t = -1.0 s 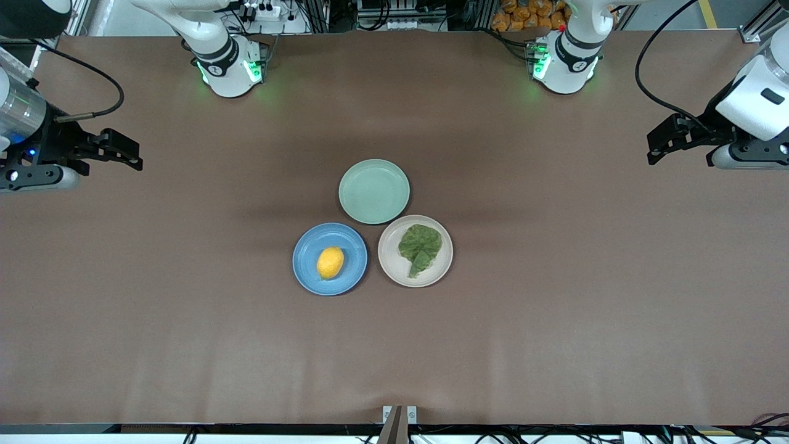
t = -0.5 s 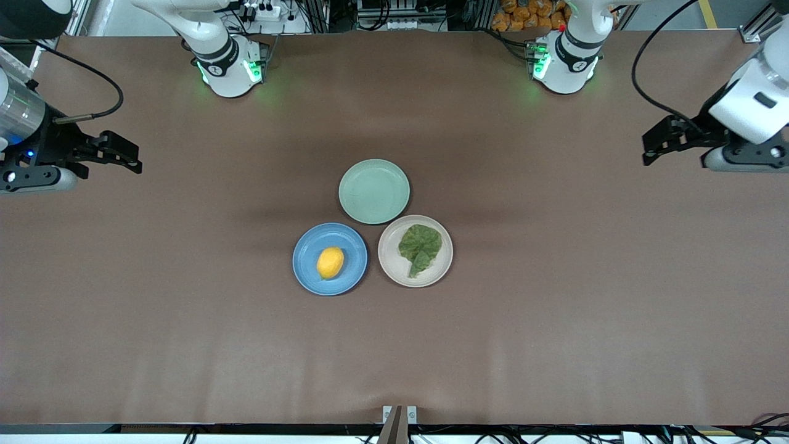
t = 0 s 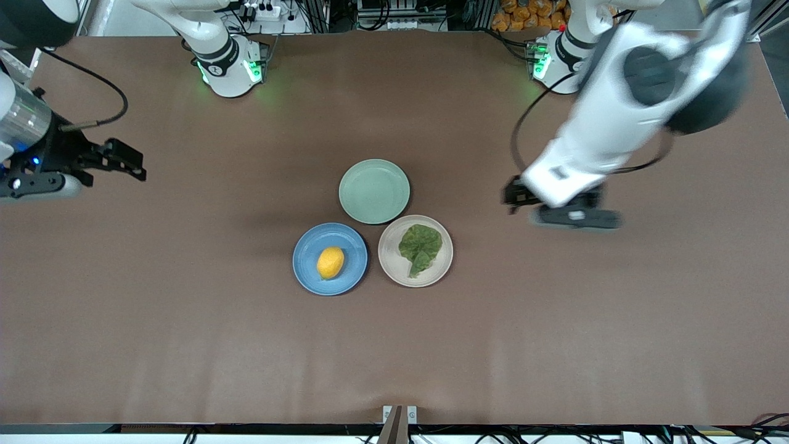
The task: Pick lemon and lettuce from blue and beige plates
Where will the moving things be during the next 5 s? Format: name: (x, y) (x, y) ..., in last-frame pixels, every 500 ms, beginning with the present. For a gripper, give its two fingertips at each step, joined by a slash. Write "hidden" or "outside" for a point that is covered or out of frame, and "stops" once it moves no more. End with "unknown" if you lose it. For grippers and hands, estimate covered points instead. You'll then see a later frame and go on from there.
yellow lemon: (330, 263) (330, 263) (330, 263) (330, 263) (330, 263) (330, 263) (316, 266) (256, 263) (183, 254) stops
green lettuce leaf: (420, 248) (420, 248) (420, 248) (420, 248) (420, 248) (419, 248) (453, 256) (521, 265) (570, 268) stops
robot's left gripper: (513, 211)/(559, 215) (430, 228)/(468, 232) (410, 237)/(443, 242) (411, 236)/(443, 242) (413, 239)/(441, 245) (424, 243)/(428, 244) (436, 244)/(436, 245) (524, 249)/(525, 249) (569, 259)/(574, 259) (566, 265)/(598, 263) (585, 218)/(635, 216)
robot's right gripper: (95, 182)/(143, 177) (184, 238)/(224, 241) (277, 260)/(310, 270) (300, 260)/(331, 269) (318, 261)/(348, 269) (322, 266)/(342, 271) (315, 270)/(335, 275) (245, 268)/(266, 273) (163, 258)/(185, 258) stops

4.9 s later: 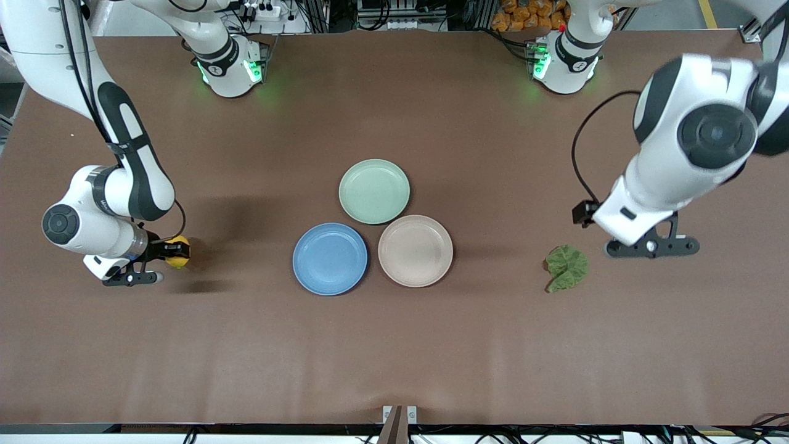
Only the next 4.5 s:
robot's left gripper: (585, 224)/(634, 222) (619, 191)/(675, 186) (649, 188)/(701, 180) (653, 187)/(705, 178) (650, 187)/(702, 178) (657, 188)/(709, 178) (658, 187)/(711, 179) (652, 186)/(704, 179) (653, 184)/(706, 179) (662, 185)/(714, 180)
robot's right gripper: (165, 257)/(186, 255) (145, 255)/(179, 252) (88, 234)/(129, 229) (68, 186)/(114, 185) (66, 160)/(114, 159) (71, 162)/(119, 161) stops

